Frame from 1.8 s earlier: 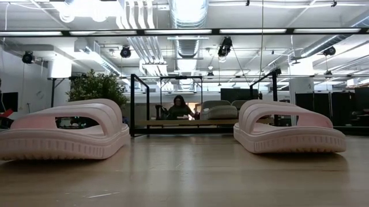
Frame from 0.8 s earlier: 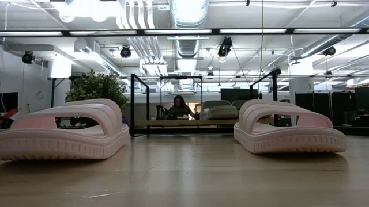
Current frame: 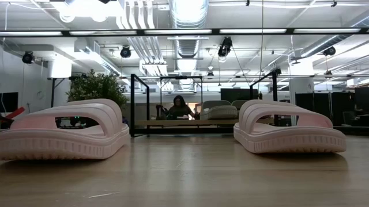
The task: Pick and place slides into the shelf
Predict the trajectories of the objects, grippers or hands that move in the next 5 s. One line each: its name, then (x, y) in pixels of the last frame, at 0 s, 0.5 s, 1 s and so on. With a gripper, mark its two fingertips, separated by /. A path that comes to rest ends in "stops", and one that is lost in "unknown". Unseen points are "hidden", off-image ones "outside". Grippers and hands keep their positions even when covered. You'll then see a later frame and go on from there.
robot's left gripper: outside outside (70, 11)/outside (55, 68)/(39, 70) (38, 59)/(23, 55) (65, 52)/(50, 48) (90, 54)/(79, 49) (83, 60)/(71, 58) (74, 94)/(57, 109) (73, 115)/(54, 138) (83, 110)/(69, 135)

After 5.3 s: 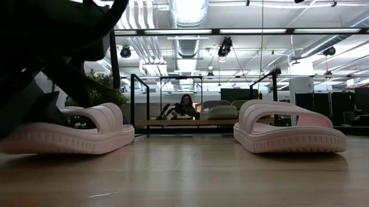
pink slide sandal: (67, 129) (69, 122) (71, 113) (82, 89) (115, 51) (152, 18) (164, 34) (166, 62) (166, 85) (163, 94) (158, 102)
robot's left gripper: (86, 115)/(73, 142) (87, 120)/(82, 133) (83, 111)/(83, 111) (97, 93)/(97, 93) (131, 41)/(131, 41) (156, 7)/(156, 7) (167, 26)/(167, 26) (170, 57)/(170, 57) (169, 75)/(169, 75) (168, 82)/(168, 82) (164, 93)/(164, 93)

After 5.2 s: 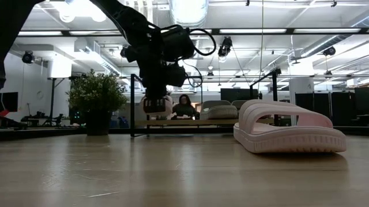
robot's left gripper: (162, 96)/(162, 96) (165, 95)/(165, 95) (160, 101)/(160, 101) (159, 104)/(159, 104) (160, 105)/(160, 112) (158, 95)/(159, 103) (156, 94)/(156, 102) (160, 82)/(159, 88) (173, 48)/(173, 51) (176, 26)/(179, 29) outside

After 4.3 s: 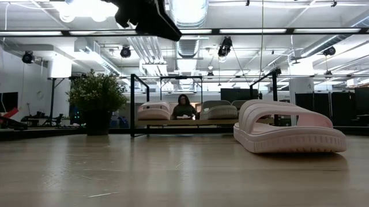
pink slide sandal: (289, 127) (289, 127) (289, 127) (289, 127) (289, 127) (289, 127) (289, 127) (289, 127) (289, 127) (287, 127) (278, 121)
robot's left gripper: (181, 29)/(181, 31) (170, 2)/(172, 2) outside outside outside outside outside outside stops
robot's right gripper: outside outside outside outside outside outside/(262, 7) (278, 73)/(269, 62) (290, 110)/(283, 92) (288, 128)/(285, 108) (280, 135)/(280, 116) (282, 132)/(282, 130)

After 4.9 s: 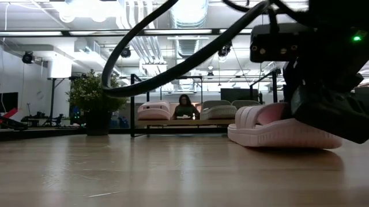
pink slide sandal: (285, 126) (251, 97) (218, 68) (188, 40) (174, 17) (179, 37) (184, 70) (185, 89) (184, 97) (184, 104) (186, 105)
robot's right gripper: (279, 131)/(279, 125) (273, 91)/(273, 91) (214, 31)/(214, 30) (193, 38)/(193, 38) (171, 5)/(171, 5) (183, 30)/(183, 30) (185, 62)/(185, 62) (188, 80)/(188, 80) (187, 89)/(187, 89) (187, 100)/(187, 100) (189, 97)/(189, 97)

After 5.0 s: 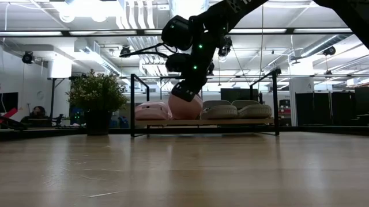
robot's right gripper: (189, 97)/(189, 97) (186, 104)/(186, 104) (186, 107)/(189, 104) (188, 107)/(193, 103) (185, 104)/(191, 99) (182, 96)/(189, 93) outside outside outside outside (271, 3)/(271, 3)

